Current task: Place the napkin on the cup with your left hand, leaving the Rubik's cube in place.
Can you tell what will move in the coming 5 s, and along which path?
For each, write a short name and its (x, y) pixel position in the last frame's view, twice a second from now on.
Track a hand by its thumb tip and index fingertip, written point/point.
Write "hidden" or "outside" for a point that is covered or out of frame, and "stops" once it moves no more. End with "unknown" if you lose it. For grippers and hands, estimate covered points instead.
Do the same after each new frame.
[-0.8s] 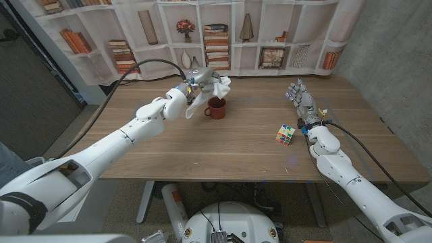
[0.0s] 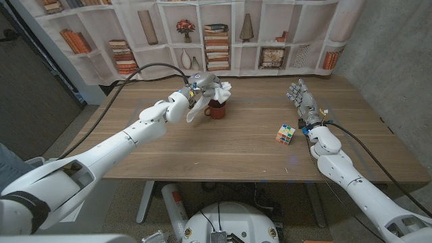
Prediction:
white napkin: (212, 97) (213, 99) (214, 100) (216, 101) (218, 103) (220, 103) (218, 105) (215, 107) (214, 106) stops
left robot hand: (218, 91)/(221, 88) (219, 94)/(221, 90) (220, 96)/(223, 92) (222, 99)/(225, 93) (224, 100)/(227, 95) (225, 101)/(229, 96) (223, 103)/(227, 99) (221, 105)/(225, 100) (220, 106)/(223, 99) (222, 105)/(224, 97) (223, 102)/(225, 96)

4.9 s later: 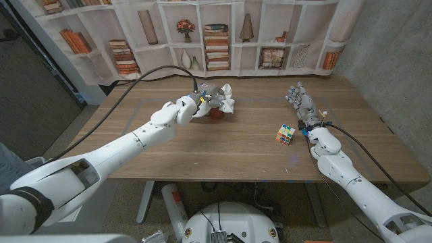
left robot hand: (223, 103)/(225, 96) (223, 101)/(225, 95) (224, 100)/(226, 94) (225, 99)/(227, 92) (224, 97)/(226, 91) (222, 95)/(225, 90) (223, 92)/(226, 88) (223, 87)/(225, 83) (224, 84)/(224, 79) (224, 79)/(224, 72) (223, 77)/(223, 65)

